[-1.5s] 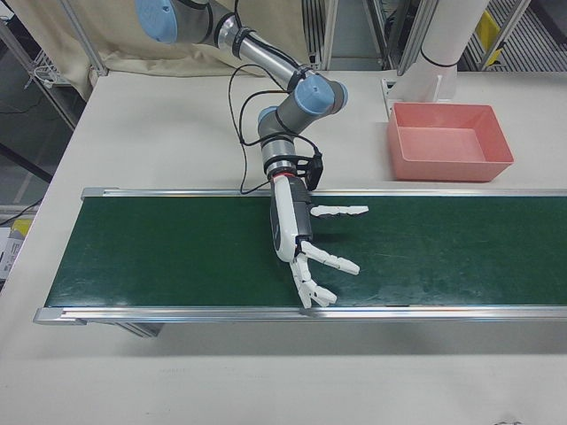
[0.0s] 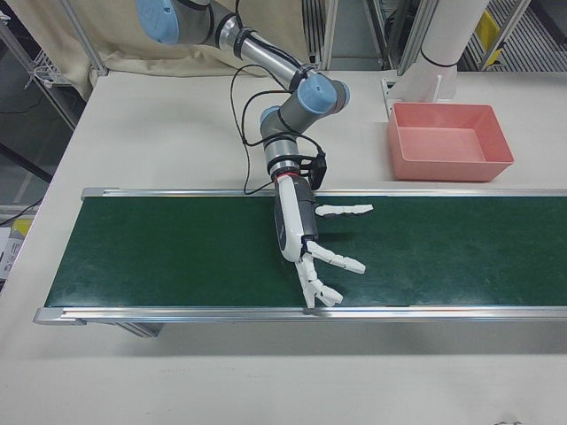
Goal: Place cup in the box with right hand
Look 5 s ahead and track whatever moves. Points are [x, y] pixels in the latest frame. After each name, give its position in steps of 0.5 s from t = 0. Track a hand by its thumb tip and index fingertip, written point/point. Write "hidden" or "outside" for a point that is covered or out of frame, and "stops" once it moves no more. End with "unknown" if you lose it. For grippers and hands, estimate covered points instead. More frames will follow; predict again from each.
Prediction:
blue plastic cup: hidden hidden [561, 236] [508, 235] [448, 234] [394, 232] [389, 219] [384, 207] [418, 162] [465, 107] [481, 93]
white five-fingered robot hand: [371, 208]/[364, 269] [372, 209]/[365, 268] [372, 209]/[366, 267] [376, 206]/[371, 264] [380, 204]/[376, 262] [384, 200]/[381, 258] [390, 189]/[386, 247] [396, 177]/[390, 236] [429, 136]/[430, 189] [471, 84]/[481, 130] [496, 73]/[506, 112]

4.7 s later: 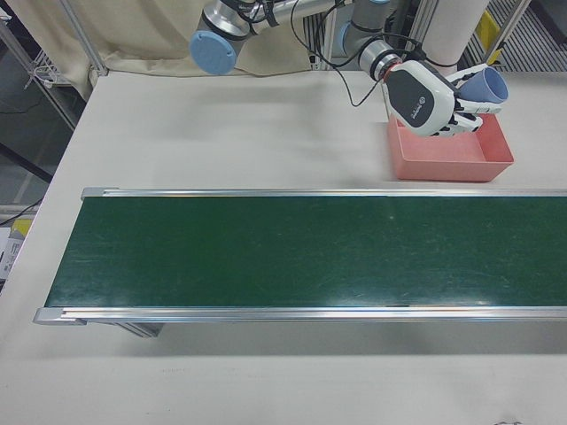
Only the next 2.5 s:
blue plastic cup: [481, 88] [481, 96] [481, 105] [455, 128] [427, 153] [421, 156]
white five-fingered robot hand: [485, 66]/[500, 109] [501, 76]/[509, 114] [517, 86]/[519, 118] [500, 83]/[499, 118] [478, 79]/[476, 118] [389, 104]/[388, 150]

